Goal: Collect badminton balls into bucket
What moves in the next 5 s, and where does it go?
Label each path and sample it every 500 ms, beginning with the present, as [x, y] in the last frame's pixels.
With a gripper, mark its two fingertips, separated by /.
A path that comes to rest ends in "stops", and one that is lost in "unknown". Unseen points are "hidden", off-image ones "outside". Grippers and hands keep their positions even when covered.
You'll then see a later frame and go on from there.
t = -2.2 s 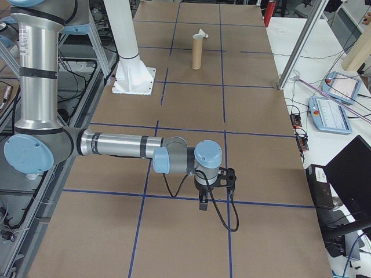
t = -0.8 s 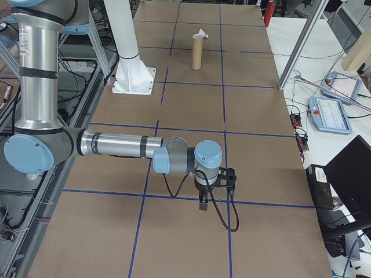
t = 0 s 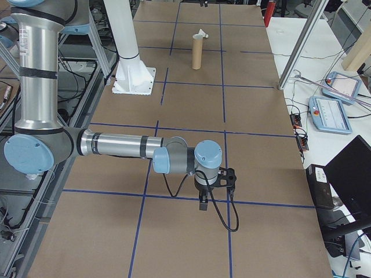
white shuttlecock: [203, 34] [203, 34] [203, 34] [203, 34] [203, 34] [203, 34] [202, 33] [204, 27] [209, 16] [213, 6] [210, 9]
left gripper: [201, 6]/[206, 6] [199, 14]/[206, 14] [196, 22]/[205, 21] [197, 27]/[205, 25] [198, 31]/[206, 28] [198, 32]/[206, 31] [200, 32]/[204, 31] [203, 25]/[206, 25] [208, 14]/[211, 14] [212, 4]/[215, 4] [209, 8]/[211, 8]

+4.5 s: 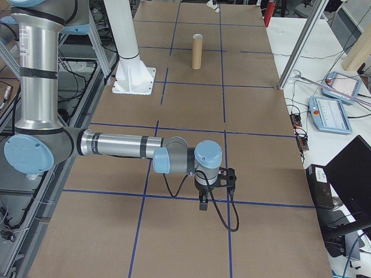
white shuttlecock: [213, 6] [210, 9] [208, 12] [207, 16] [210, 21] [204, 25] [199, 29] [198, 31] [197, 33] stops
left gripper: [212, 3]/[215, 4] [209, 8]/[211, 8] [205, 13]/[207, 12] [203, 17]/[205, 16] [207, 22]/[208, 20] [202, 25]/[204, 23] [197, 27]/[200, 26] [196, 29]/[200, 28] [196, 31]/[199, 30] [198, 29]/[201, 29] [202, 25]/[205, 25]

